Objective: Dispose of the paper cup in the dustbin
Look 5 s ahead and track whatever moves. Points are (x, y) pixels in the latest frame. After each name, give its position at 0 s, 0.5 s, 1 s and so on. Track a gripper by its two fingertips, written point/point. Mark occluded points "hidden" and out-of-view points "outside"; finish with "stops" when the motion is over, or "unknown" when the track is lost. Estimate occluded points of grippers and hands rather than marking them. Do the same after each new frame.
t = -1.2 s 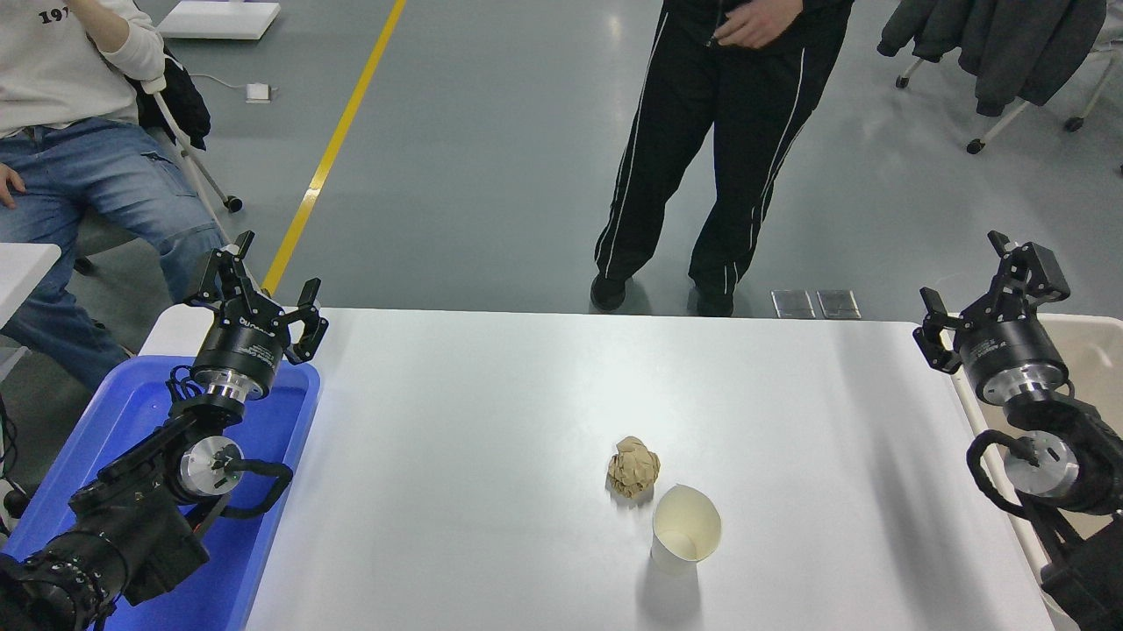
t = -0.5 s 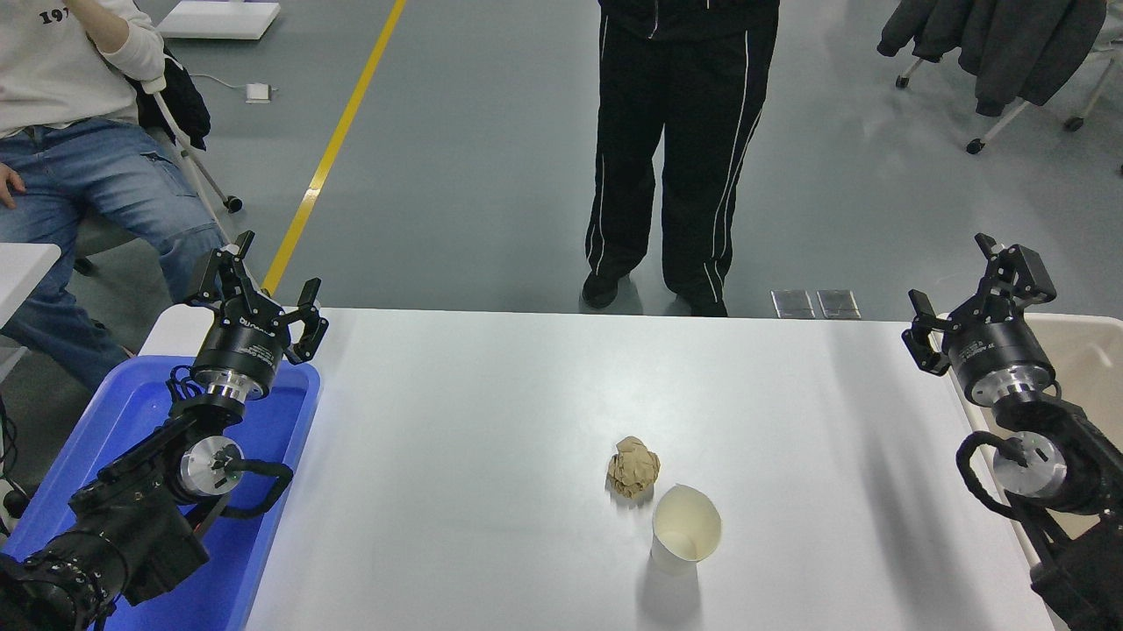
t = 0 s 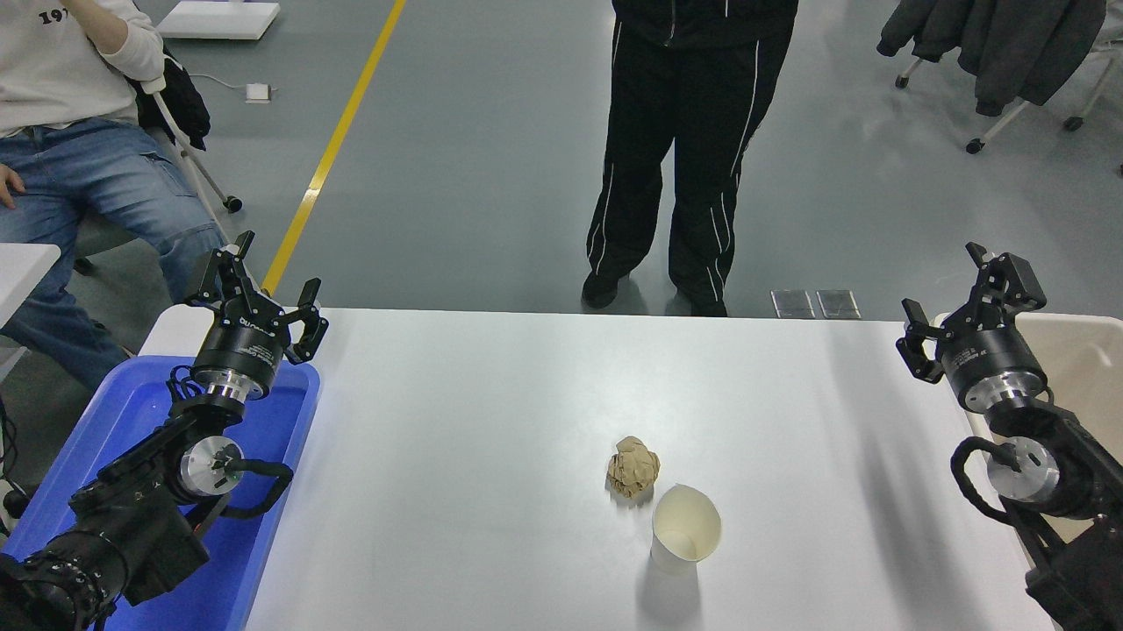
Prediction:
white paper cup: (684, 529) (684, 529) (684, 529) (684, 529) (684, 529) (684, 529) (684, 529) (684, 529) (688, 524) (693, 518) (687, 487)
robot's right gripper: (978, 240)/(916, 291) (971, 247)/(912, 298) (945, 180)/(905, 242) (754, 199)/(794, 235) (654, 335)/(707, 312) (692, 480)/(729, 428) (684, 525)/(719, 473) (675, 514)/(719, 476) (684, 510)/(694, 501) (695, 507)/(695, 507) (690, 477)/(690, 477)

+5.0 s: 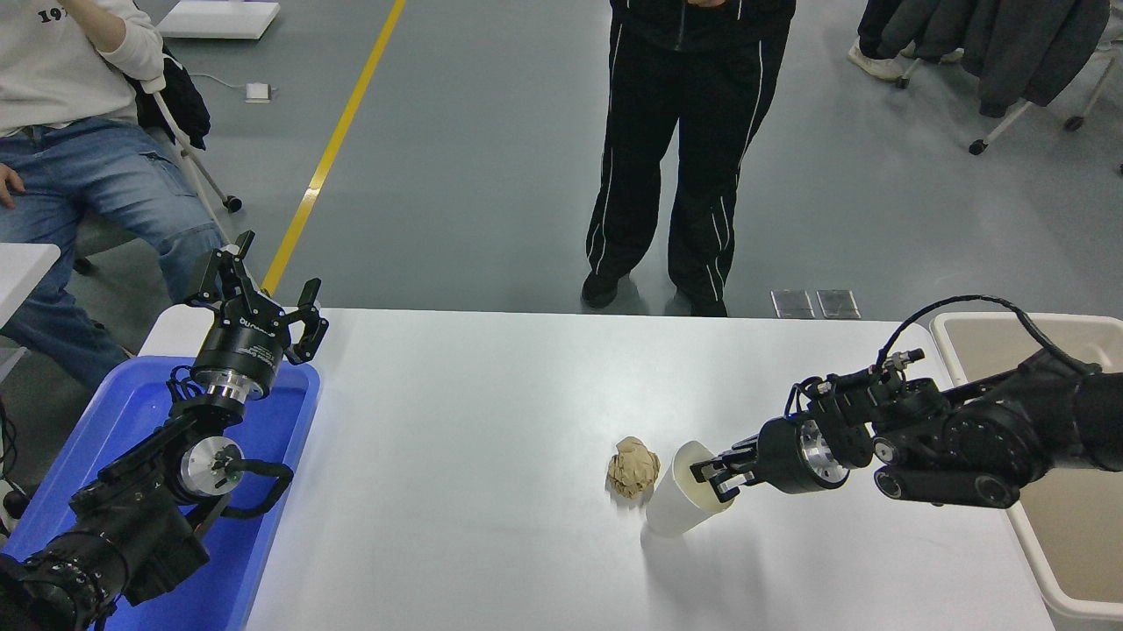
white paper cup: (688, 489) (669, 418) (686, 285) (822, 174) (1037, 199) hidden (1105, 396) hidden hidden hidden hidden
robot's right gripper: (690, 478)/(690, 478) (673, 401)/(673, 401) (701, 261)/(701, 261) (827, 172)/(827, 172) (1097, 193)/(1097, 193) outside outside outside (1097, 380)/outside (1110, 218)/outside (1078, 57)/(1024, 138)

